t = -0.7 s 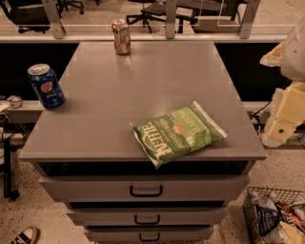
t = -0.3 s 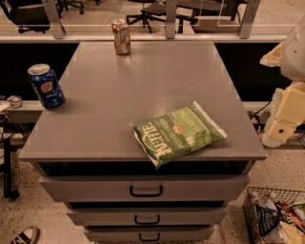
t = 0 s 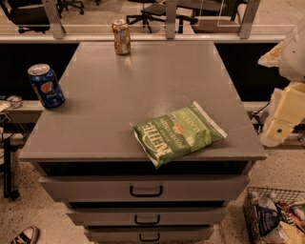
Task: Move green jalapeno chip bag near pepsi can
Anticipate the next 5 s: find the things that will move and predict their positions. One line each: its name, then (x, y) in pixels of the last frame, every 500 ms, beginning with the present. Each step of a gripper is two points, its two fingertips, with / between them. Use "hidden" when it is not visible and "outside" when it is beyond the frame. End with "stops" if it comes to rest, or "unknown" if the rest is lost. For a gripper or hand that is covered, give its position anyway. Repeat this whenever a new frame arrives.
green jalapeno chip bag: (177, 133) (177, 133) (177, 133) (177, 133) (176, 132) (178, 128) (186, 117) (195, 104) (206, 88) (198, 83) (189, 78)
robot gripper: (268, 142)/(259, 62) (255, 142)/(246, 67) (239, 144)/(232, 74) (220, 148)/(217, 83) (205, 146)/(204, 99) (199, 135)/(199, 109) (206, 112)/(206, 99) (214, 91)/(214, 86) (221, 71)/(222, 67) (212, 67)/(213, 63) (203, 63)/(204, 59)

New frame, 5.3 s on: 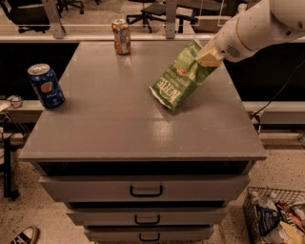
green jalapeno chip bag: (183, 75) (167, 76) (151, 76) (127, 79) (109, 81) (101, 81) (98, 83) (97, 85) (101, 88) stops
robot gripper: (196, 60)/(198, 56) (181, 61)/(182, 57) (165, 62)/(166, 59) (140, 64)/(141, 60) (122, 66)/(123, 62) (114, 68)/(116, 64) (111, 70)/(112, 66) (107, 74)/(109, 68) (100, 85)/(102, 75) (129, 84)/(130, 75) (158, 82)/(159, 75)

